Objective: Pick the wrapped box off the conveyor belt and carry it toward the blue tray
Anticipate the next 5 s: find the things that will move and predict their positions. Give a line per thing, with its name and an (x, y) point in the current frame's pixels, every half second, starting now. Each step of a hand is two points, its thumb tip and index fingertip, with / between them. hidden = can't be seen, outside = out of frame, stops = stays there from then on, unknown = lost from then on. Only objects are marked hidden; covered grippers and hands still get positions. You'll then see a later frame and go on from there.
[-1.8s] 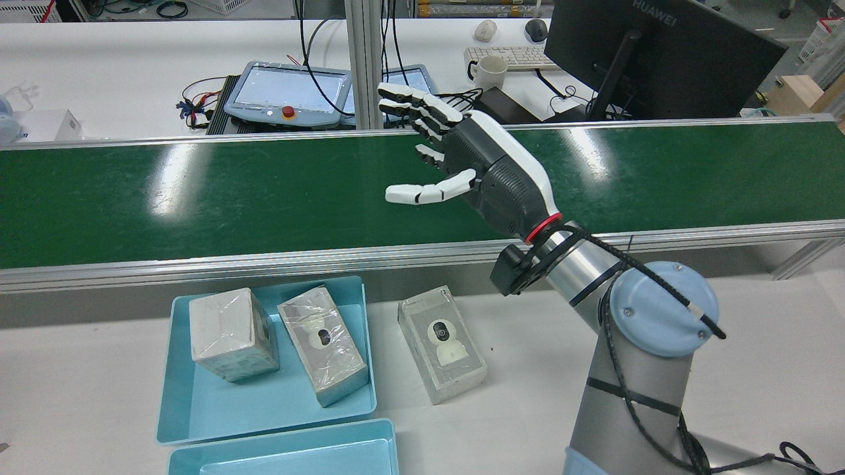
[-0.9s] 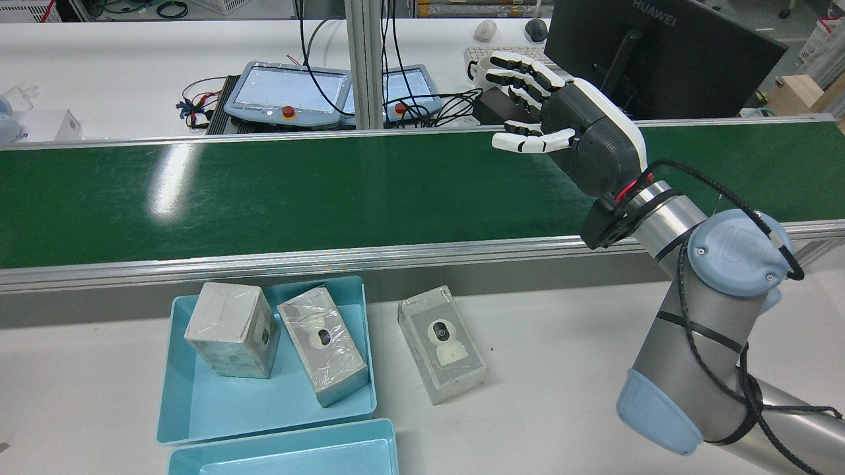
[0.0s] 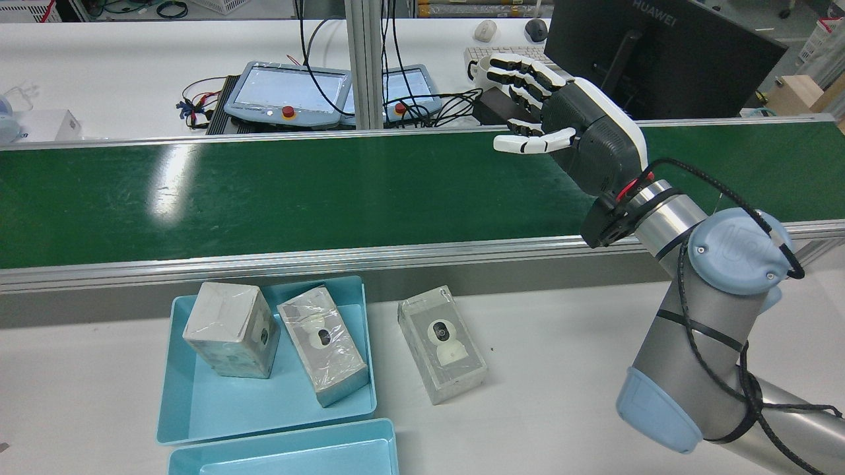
plastic-wrapped white box: hidden (0, 177) (5, 168) (14, 160) (29, 156) (49, 153) (70, 152) (93, 151) (120, 150) (150, 148) (179, 147)
black and white robot hand: (495, 142)/(490, 61) (492, 145)/(487, 62) (494, 137)/(490, 55) (494, 132)/(491, 51) (492, 133)/(490, 51) (492, 133)/(490, 51) (490, 128)/(487, 46) (482, 130)/(481, 51) (482, 125)/(481, 47) (486, 114)/(487, 38) (490, 108)/(491, 35)

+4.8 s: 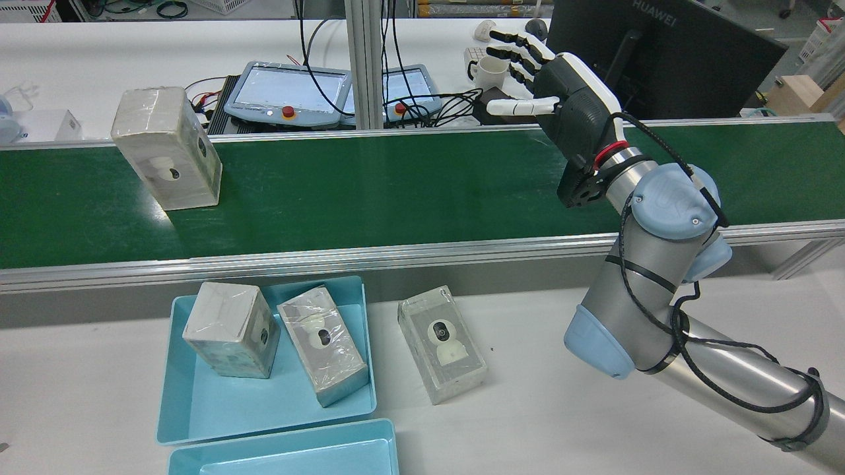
plastic-wrapped white box: (168, 148) (195, 147) (221, 146) (245, 145) (268, 145) (291, 144) (312, 143) (344, 141) (368, 141) (389, 140) (413, 139)
black and white robot hand: (488, 108)/(490, 33) (492, 107)/(492, 37) (494, 106)/(494, 40) (493, 105)/(493, 41) (492, 105)/(492, 42) (491, 107)/(491, 46) (490, 107)/(491, 46) (486, 117)/(488, 51) (482, 123)/(485, 56) (479, 127)/(483, 61) (478, 131)/(481, 66)

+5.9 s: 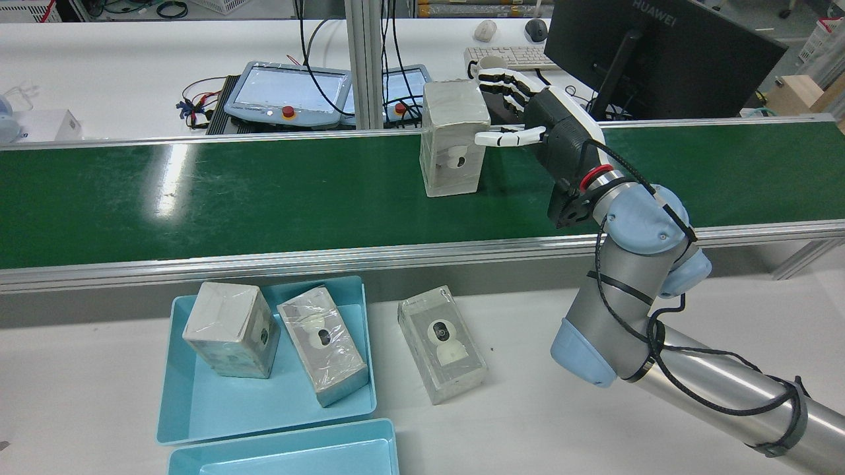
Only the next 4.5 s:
plastic-wrapped white box: (454, 137) (476, 137) (481, 131) (464, 125) (393, 175) (289, 260) (245, 307) (229, 323) (222, 320) (215, 314)
black and white robot hand: (475, 139)/(478, 75) (475, 137)/(485, 78) (480, 107)/(492, 66) (471, 85)/(481, 55) (392, 144)/(402, 99) (275, 247)/(285, 175) (226, 315)/(217, 218) (207, 339)/(199, 236) (205, 346)/(200, 236) (205, 351)/(202, 232)

